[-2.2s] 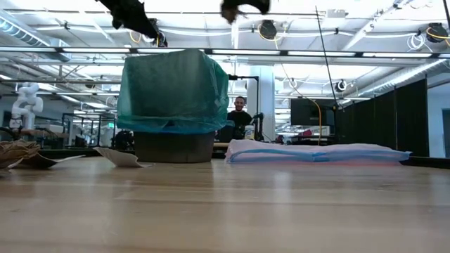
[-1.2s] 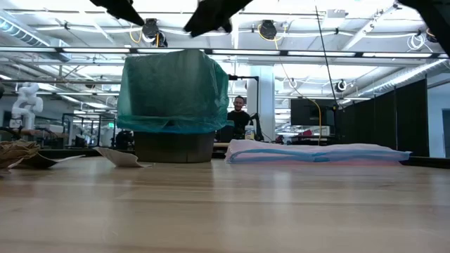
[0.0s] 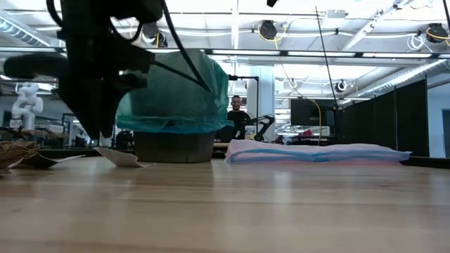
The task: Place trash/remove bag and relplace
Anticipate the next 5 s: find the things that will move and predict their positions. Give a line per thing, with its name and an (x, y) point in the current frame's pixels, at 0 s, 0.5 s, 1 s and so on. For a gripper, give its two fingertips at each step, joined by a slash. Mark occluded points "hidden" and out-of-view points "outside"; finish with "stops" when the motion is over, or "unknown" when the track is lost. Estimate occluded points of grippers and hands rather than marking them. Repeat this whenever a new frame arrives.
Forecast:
white cardboard scrap: (122, 159) (132, 159) (134, 160) (135, 160) (157, 111) (184, 50) (197, 31) (196, 54) hidden hidden hidden
left gripper: (95, 140)/(108, 138) (118, 149)/(127, 145) (117, 151)/(125, 149) (118, 158)/(128, 151) (139, 108)/(147, 102) (165, 43)/(170, 40) (183, 25)/(187, 23) (184, 50)/(189, 49) (181, 55)/(185, 53) (170, 44)/(174, 42) (159, 33)/(162, 31)

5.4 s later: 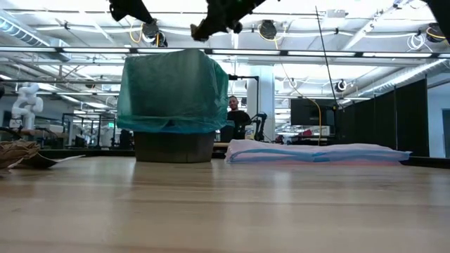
bent brown and white cardboard scrap: (42, 161) (42, 161) (42, 161) (47, 161) (60, 162) (86, 162) (122, 162) (122, 162) (122, 162) (120, 162) (118, 161)
left gripper: (150, 25)/(153, 22) (135, 39)/(139, 36) (113, 64)/(117, 61) (89, 103)/(94, 101) (80, 138)/(85, 136) (86, 169)/(92, 167) (136, 106)/(141, 103) (129, 59)/(133, 56) (127, 61)/(130, 58) (125, 59)/(128, 56) (123, 55)/(126, 51)
right gripper: (191, 27)/(196, 40) (186, 28)/(190, 35) (185, 34)/(191, 35) (194, 42)/(205, 41) (209, 47)/(223, 42) (228, 51)/(246, 44) (223, 57)/(243, 49) (140, 71)/(145, 77) (120, 136)/(129, 141) (112, 162)/(122, 166) (112, 161)/(120, 165)

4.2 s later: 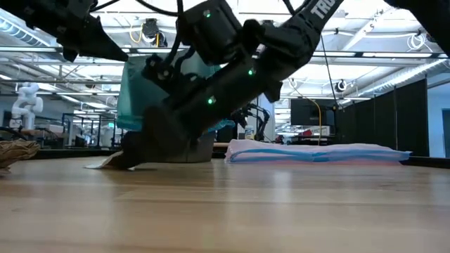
bent brown and white cardboard scrap: (122, 162) (119, 161) (117, 161) (115, 161) (95, 103) (142, 11) hidden hidden hidden hidden hidden
crumpled brown paper: (14, 153) (14, 153) (14, 153) (14, 153) (14, 153) (14, 153) (14, 153) (14, 153) (14, 153) (19, 153) (42, 150)
left gripper: (126, 62)/(129, 58) (124, 57)/(127, 54) (122, 53)/(126, 49) (120, 49)/(124, 45) (121, 49)/(124, 45) (120, 39)/(124, 35) (120, 32)/(123, 28) (104, 47)/(107, 44) (55, 99)/(60, 96) (4, 136)/(13, 130) (24, 149)/(34, 145)
right gripper: (112, 162)/(122, 167) (112, 161)/(121, 166) (112, 161)/(120, 165) (112, 161)/(118, 164) (105, 102)/(111, 105) (144, 10)/(150, 13) (177, 64)/(183, 67) (186, 51)/(195, 56) (210, 10)/(215, 15) (223, 18)/(228, 26) (231, 22)/(234, 25)

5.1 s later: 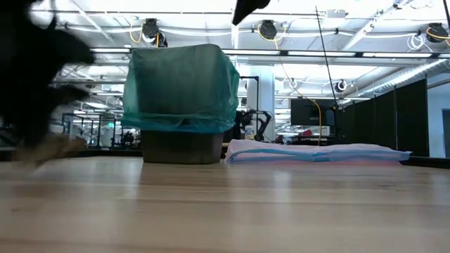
crumpled brown paper: (46, 150) (179, 12) hidden hidden hidden hidden hidden hidden hidden hidden hidden
black trash bin: (181, 105) (181, 105) (181, 105) (181, 105) (181, 105) (183, 104) (192, 101) (197, 84) (199, 80) stops
green trash bag: (181, 90) (181, 90) (181, 90) (181, 90) (181, 90) (183, 89) (192, 85) (194, 64) (195, 58) stops
folded pink trash bag with blue drawstring: (315, 153) (315, 153) (315, 153) (315, 153) (315, 153) (315, 153) (321, 153) (325, 153) stops
left gripper: (28, 151)/(38, 148) (173, 11)/(179, 9) (190, 44)/(196, 41) (190, 55)/(197, 51) (171, 29)/(176, 27) (163, 58)/(171, 56) (161, 72)/(170, 69) (153, 51)/(162, 48) (145, 36)/(155, 33) (147, 35)/(155, 32) (150, 37)/(158, 34)
right gripper: (232, 22)/(236, 25) (240, 20)/(245, 22) (242, 27)/(246, 29) (245, 40)/(248, 43) (265, 67)/(269, 70) (256, 78)/(260, 81) (252, 82)/(255, 86) (257, 76)/(262, 81) (284, 65)/(288, 69) (283, 71)/(288, 78) (274, 82)/(281, 93)

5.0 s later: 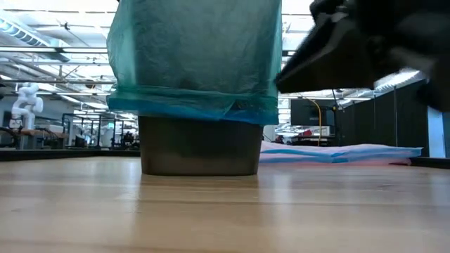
black trash bin: (199, 80) (201, 81) (205, 83) (205, 83) (205, 83) (205, 84) (205, 84) (205, 83) (203, 84) (200, 86) (195, 90)
green trash bag: (195, 58) (197, 59) (198, 60) (199, 59) (199, 58) (199, 54) (198, 41) (197, 33) (195, 32) (194, 34) (189, 39)
left gripper: (150, 37)/(158, 34) (156, 42)/(163, 39) (162, 46)/(167, 44) (162, 46)/(167, 44) (162, 46)/(167, 44) (162, 46)/(167, 44) outside outside outside outside (204, 9)/(209, 6)
right gripper: (274, 82)/(281, 93) (241, 97)/(246, 108) (227, 103)/(230, 109) (230, 105)/(233, 110) (234, 106)/(236, 112) (236, 108)/(239, 113) outside outside outside outside outside

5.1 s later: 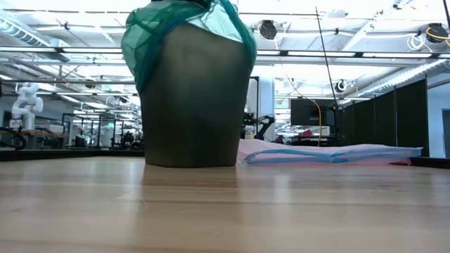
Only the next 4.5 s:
black trash bin: (193, 91) (193, 91) (193, 91) (193, 91) (193, 91) (193, 91) (193, 91) (193, 91) (189, 92) (184, 88)
green trash bag: (188, 41) (187, 37) (186, 35) (187, 35) (187, 36) (187, 39) (187, 38) (186, 35) (182, 32) (181, 24)
right gripper: outside outside outside outside outside outside (260, 11)/(264, 15) (251, 34)/(254, 37) (242, 51)/(246, 55) (244, 34)/(247, 39)

